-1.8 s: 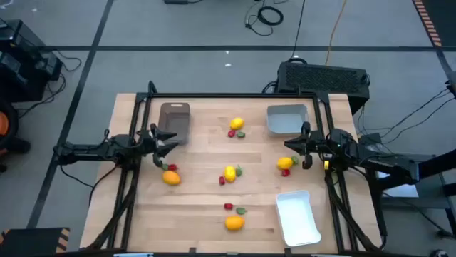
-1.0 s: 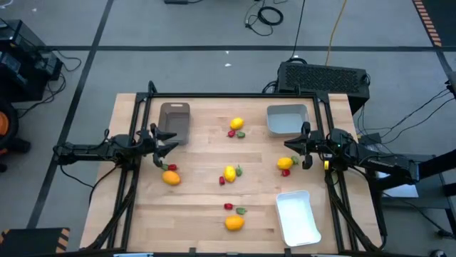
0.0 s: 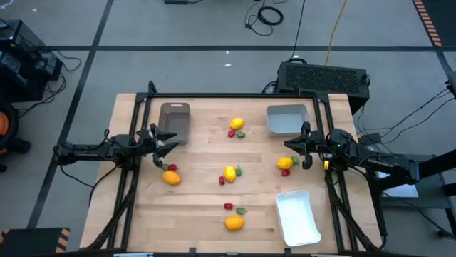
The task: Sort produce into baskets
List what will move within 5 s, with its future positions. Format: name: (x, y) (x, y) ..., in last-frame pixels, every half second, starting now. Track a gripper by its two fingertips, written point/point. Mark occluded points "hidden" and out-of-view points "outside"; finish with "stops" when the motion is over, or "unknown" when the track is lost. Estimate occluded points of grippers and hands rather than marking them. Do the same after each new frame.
robot's left gripper: (178, 135)/(179, 144) (178, 135)/(179, 144) (178, 135)/(179, 144) (176, 132)/(177, 140) (177, 133)/(178, 141) (184, 130)/(186, 141) (196, 131)/(198, 142) (204, 128)/(207, 142) (211, 131)/(214, 146) stops
robot's right gripper: (284, 144)/(284, 143) (284, 144)/(284, 143) (284, 144)/(284, 143) (284, 142)/(284, 141) (282, 143)/(282, 139) (275, 157)/(276, 150) (279, 170)/(278, 161) (287, 174)/(286, 160) (288, 170)/(287, 156) stops

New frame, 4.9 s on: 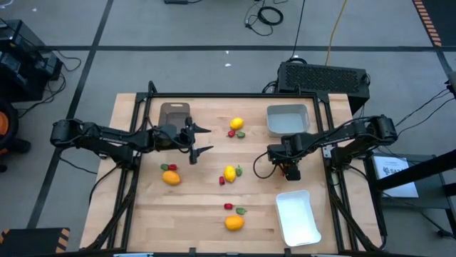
yellow lemon: (285, 163) hidden hidden (286, 126) (293, 127) (294, 123) (289, 118) stops
robot's left gripper: (212, 131)/(214, 146) (211, 131)/(214, 146) (210, 132)/(212, 147) (200, 128)/(203, 143) (192, 121)/(197, 136) (187, 117)/(193, 131) stops
robot's right gripper: (287, 167)/(286, 158) (279, 164)/(278, 156) (276, 128)/(280, 120) (284, 118)/(292, 110) (278, 120)/(287, 110) (248, 123)/(251, 110) (235, 127)/(236, 115) (236, 129)/(235, 118) (240, 128)/(240, 117) (242, 127)/(241, 119) (253, 119)/(255, 110)

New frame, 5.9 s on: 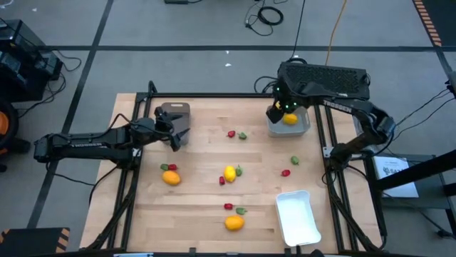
robot's left gripper: (183, 116)/(190, 128) (184, 117)/(191, 130) (185, 120)/(191, 133) (187, 121)/(193, 134) (190, 133)/(193, 147) (192, 139)/(194, 153) stops
robot's right gripper: (274, 114)/(282, 109) (274, 115)/(284, 108) (251, 124)/(257, 115) (235, 189)/(232, 174) (225, 226)/(222, 211) (229, 232)/(229, 216) (234, 230)/(235, 215) (235, 231)/(236, 215) (233, 228)/(233, 215) (229, 222)/(228, 210) (235, 172)/(236, 161)

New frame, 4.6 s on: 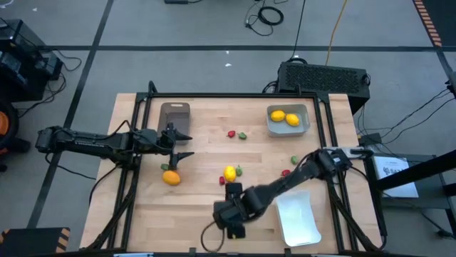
orange mango: hidden hidden (273, 109) (281, 117) (280, 123) stops
robot's left gripper: (193, 139)/(194, 153) (193, 139)/(194, 153) (192, 142)/(193, 157) (192, 143)/(193, 157) (190, 145)/(191, 159) (189, 144)/(191, 158) (185, 140)/(189, 154) (177, 133)/(183, 145) (170, 123)/(178, 134) stops
robot's right gripper: (227, 217)/(227, 204) (237, 160)/(239, 150) (266, 110)/(273, 103) (279, 120)/(286, 114) (275, 119)/(285, 111) (272, 120)/(282, 112) (233, 128)/(240, 118) (186, 166)/(189, 151) (169, 176)/(173, 162) (162, 179)/(168, 166) (166, 183)/(171, 169)

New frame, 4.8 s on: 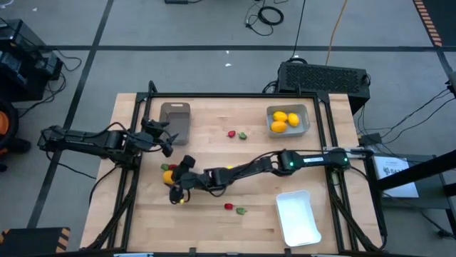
orange mango: (171, 178) (172, 176) (173, 175) (174, 174) hidden hidden hidden (289, 124) stops
robot's left gripper: (170, 123)/(179, 134) (170, 122)/(179, 133) (170, 122)/(179, 133) (170, 122)/(179, 133) (170, 122)/(179, 133) (171, 123)/(180, 135) (173, 125)/(181, 136) (173, 125)/(181, 136) (174, 125)/(182, 137) (176, 129)/(183, 141) (183, 136)/(187, 150)
robot's right gripper: (164, 182)/(170, 168) (167, 181)/(173, 168) (168, 181)/(173, 170) (175, 174)/(178, 162) (218, 147)/(222, 135) (248, 123)/(253, 112) (281, 116)/(289, 109) (290, 121)/(301, 114) (288, 120)/(301, 113) (252, 128)/(261, 120) (230, 155)/(237, 143)

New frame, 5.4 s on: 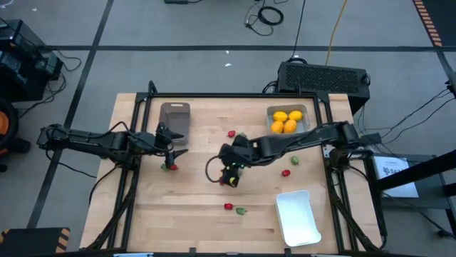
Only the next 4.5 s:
robot's right gripper: (221, 171)/(226, 156) (222, 173)/(230, 160) (223, 174)/(232, 163) (223, 174)/(235, 166) (223, 174)/(236, 168) (224, 175)/(236, 169) (225, 175)/(236, 170) (225, 174)/(233, 168) (242, 146)/(249, 138) (271, 124)/(278, 117)

